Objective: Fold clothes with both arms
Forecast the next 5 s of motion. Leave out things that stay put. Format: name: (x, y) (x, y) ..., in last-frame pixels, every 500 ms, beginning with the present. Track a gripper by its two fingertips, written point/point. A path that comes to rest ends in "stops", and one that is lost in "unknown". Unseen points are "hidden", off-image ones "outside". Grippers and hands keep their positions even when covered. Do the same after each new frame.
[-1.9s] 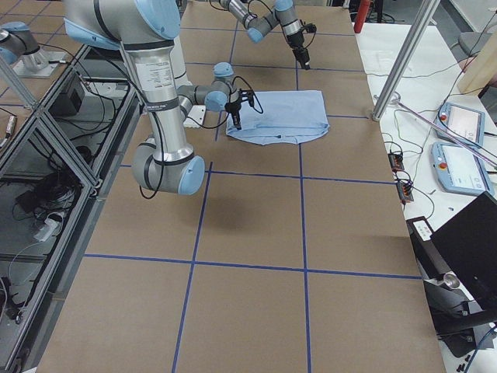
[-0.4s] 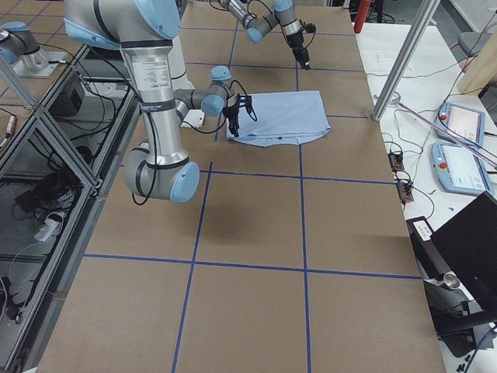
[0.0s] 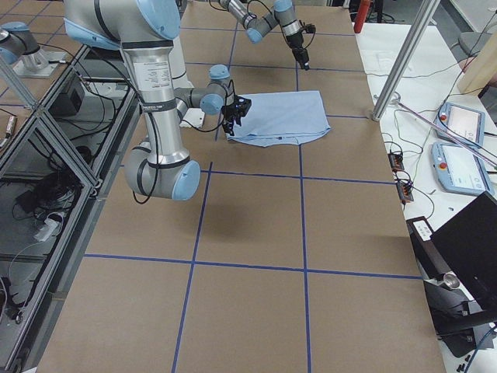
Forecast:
robot's left gripper: (304, 70)/(308, 71) (303, 71)/(307, 72) (303, 71)/(307, 72) (303, 70)/(307, 72) (303, 70)/(307, 71) (303, 70)/(307, 72) (303, 71)/(307, 72) (302, 71)/(306, 72) (284, 71)/(287, 72) (247, 80)/(251, 81) (229, 88)/(232, 91)
robot's right gripper: (239, 125)/(233, 136) (240, 126)/(231, 136) (240, 129)/(231, 138) (240, 131)/(232, 139) (239, 131)/(232, 138) (239, 131)/(233, 137) (238, 133)/(236, 135) (237, 130)/(237, 130) (233, 123)/(232, 124) (228, 123)/(227, 124) (228, 122)/(228, 122)

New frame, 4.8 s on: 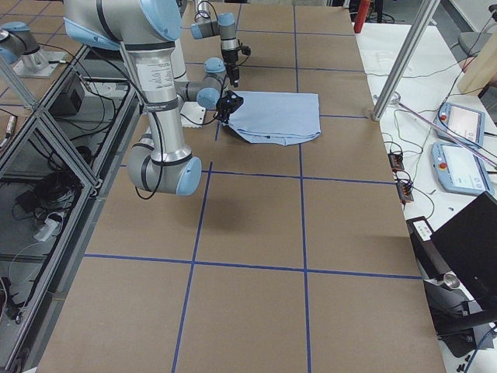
light blue shirt: (274, 117) (274, 117) (274, 117) (274, 117) (274, 117) (273, 115) (279, 115) (286, 115) (288, 116) (291, 116) (293, 117)
robot's left gripper: (233, 86)/(236, 88) (227, 89)/(230, 92) (224, 91)/(227, 94) (224, 94)/(225, 95) (223, 93)/(223, 93) (222, 81)/(223, 81) (243, 72)/(244, 72) (275, 68)/(276, 68) (292, 77)/(292, 77) (322, 77)/(325, 79) (322, 65)/(325, 70)
robot's right gripper: (228, 122)/(227, 123) (229, 122)/(228, 122) (230, 122)/(229, 122) (230, 122)/(229, 122) (230, 121)/(230, 121) (230, 114)/(230, 115) (243, 107)/(243, 108) (276, 107)/(275, 108) (297, 114)/(296, 115) (329, 120)/(325, 126) (341, 124)/(335, 139)

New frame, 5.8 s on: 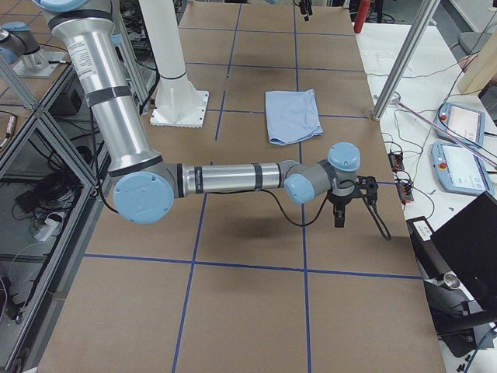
robot's left gripper: (311, 16)/(307, 22) outside/(301, 1) outside outside outside outside outside outside stops
robot's right gripper: (337, 202)/(337, 225) (302, 243)/(302, 270) (285, 245)/(283, 272) (287, 234)/(285, 260) (285, 214)/(285, 240) (280, 216)/(281, 242) (280, 224)/(279, 250) (283, 220)/(283, 247) (283, 214)/(284, 240) (284, 209)/(286, 234) (287, 203)/(291, 228)

